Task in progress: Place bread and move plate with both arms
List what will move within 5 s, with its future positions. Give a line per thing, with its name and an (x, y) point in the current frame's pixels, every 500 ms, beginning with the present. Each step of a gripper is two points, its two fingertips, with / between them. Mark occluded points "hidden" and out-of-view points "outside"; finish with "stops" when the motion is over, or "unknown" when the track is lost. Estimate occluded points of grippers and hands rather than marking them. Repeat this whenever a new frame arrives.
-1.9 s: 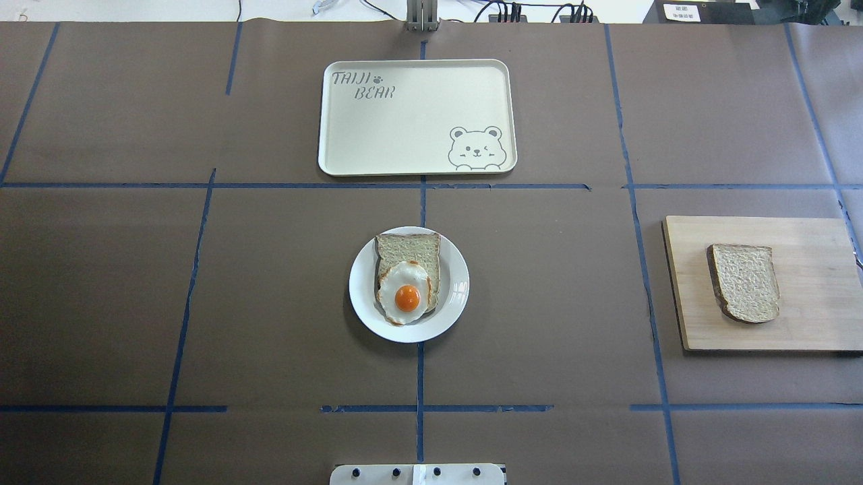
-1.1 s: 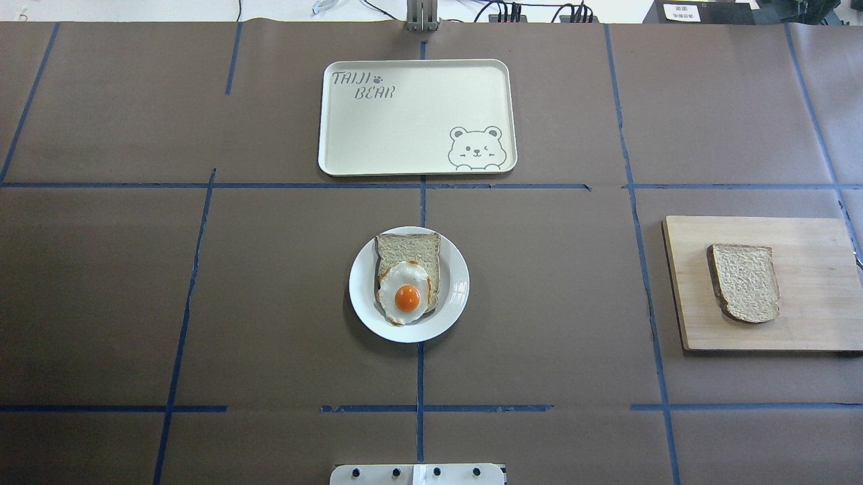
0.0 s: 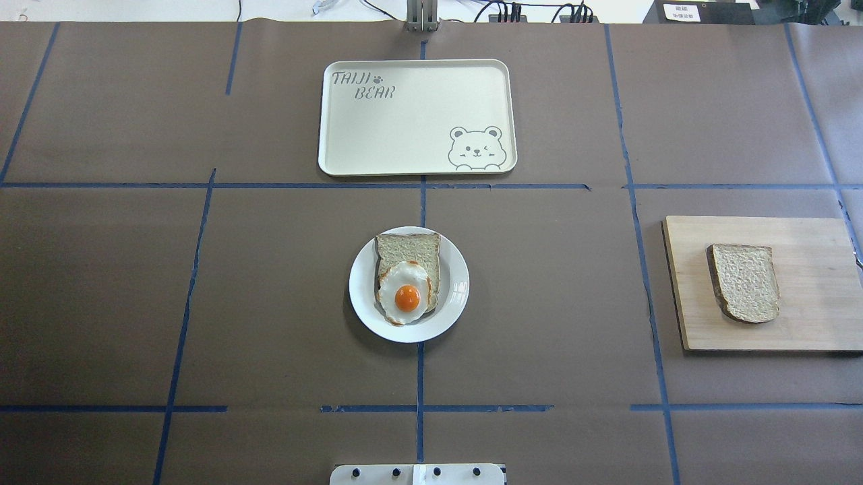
robot's right gripper: outside outside outside (788, 247)/(834, 253) (737, 265)/(781, 270) (735, 270)/(779, 275) (747, 279)/(792, 285) (748, 279)/(791, 285) (755, 282)/(774, 284) (761, 281)/(766, 282) (763, 276)/(765, 276)

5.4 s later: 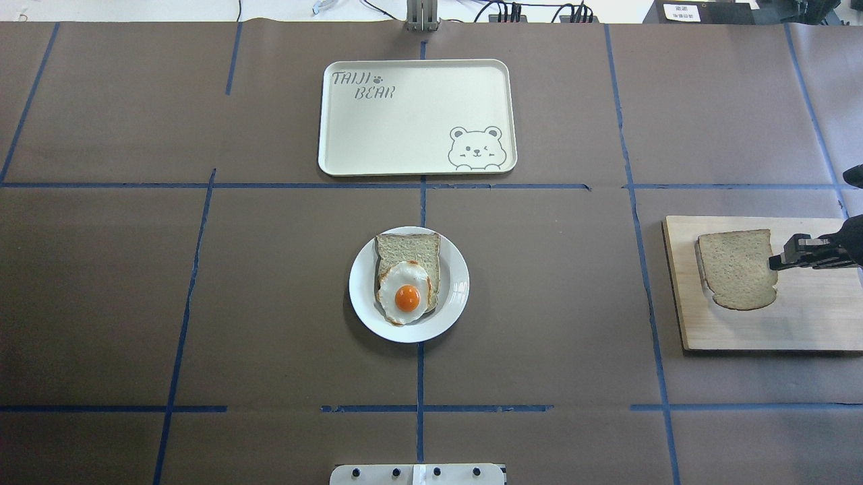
plain bread slice: (738, 268) (687, 227) (636, 185) (546, 185) (443, 243) (415, 268) (411, 268) (408, 271) stops
robot's left gripper: outside outside outside outside outside outside outside outside outside outside outside/(27, 151)
robot's right gripper: (771, 264)/(772, 264) (763, 235)/(764, 236) (697, 172)/(698, 173) (578, 178)/(579, 178) (466, 242)/(467, 242) (444, 265)/(445, 265) (441, 266)/(443, 267) (434, 267)/(435, 267) (436, 275)/(437, 275) (425, 264)/(455, 264) (471, 211)/(518, 216)

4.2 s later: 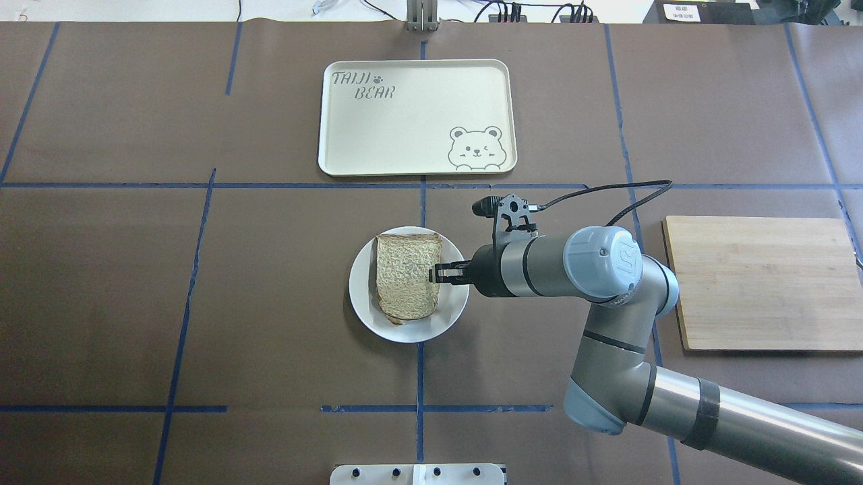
robot's left gripper: outside outside (10, 158)/(62, 152) (114, 176)/(157, 163) (212, 201)/(248, 181) (281, 233)/(311, 211) (326, 254)/(346, 240) (347, 274)/(364, 263) (354, 281)/(370, 272) (359, 290)/(374, 282) (367, 297)/(382, 290)
robot's right gripper: (433, 275)/(439, 275) (433, 248)/(472, 250) (496, 201)/(545, 203) (577, 190)/(630, 178) (656, 175)/(706, 160) (703, 170)/(752, 155) (711, 167)/(759, 153) (715, 165)/(764, 152) stops

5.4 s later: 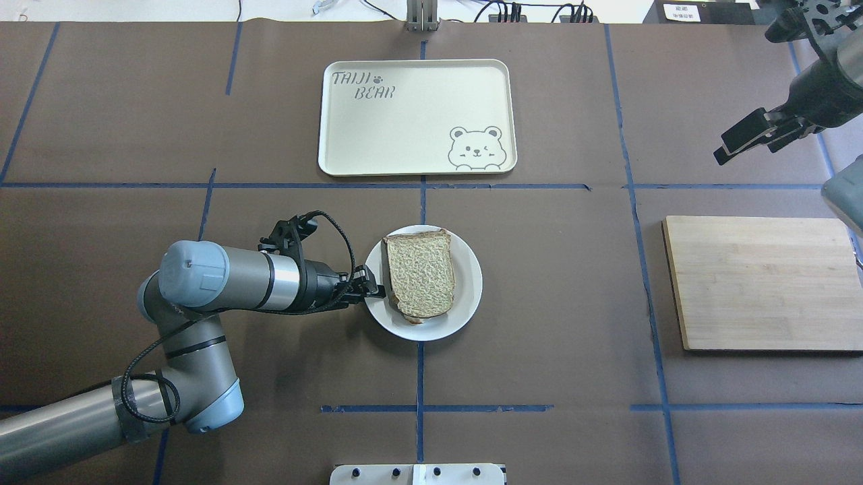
plain bread slice: (419, 273) (435, 254) (451, 234) (457, 193) (441, 124) (422, 94) (414, 89) stops
round white plate: (423, 283) (437, 264) (450, 245) (460, 207) (446, 139) (425, 109) (417, 102) stops
bread slice with egg topping: (418, 273) (431, 256) (444, 238) (450, 199) (434, 133) (416, 103) (409, 98) stops
fried egg: (421, 291) (436, 272) (451, 253) (461, 213) (448, 143) (428, 112) (420, 106) stops
robot's left gripper: (375, 297)/(386, 291) (386, 293)/(389, 292) (404, 278)/(406, 277) (427, 229)/(428, 227) (421, 167)/(422, 165) (406, 128)/(407, 126) (402, 129)/(402, 127) (391, 138)/(396, 121) (330, 157)/(355, 116) (227, 157)/(272, 129) (105, 139)/(162, 125)
robot's right gripper: (718, 160)/(767, 148) (721, 158)/(770, 146) (754, 149)/(806, 139) (780, 145)/(836, 134) (855, 161)/outside outside outside outside outside outside outside

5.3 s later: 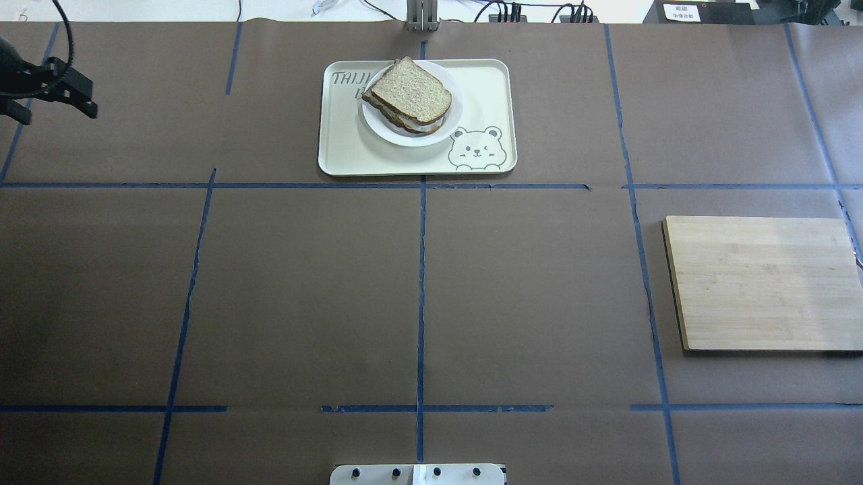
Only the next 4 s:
robot's left gripper: (33, 120)/(94, 114) outside outside outside outside stops

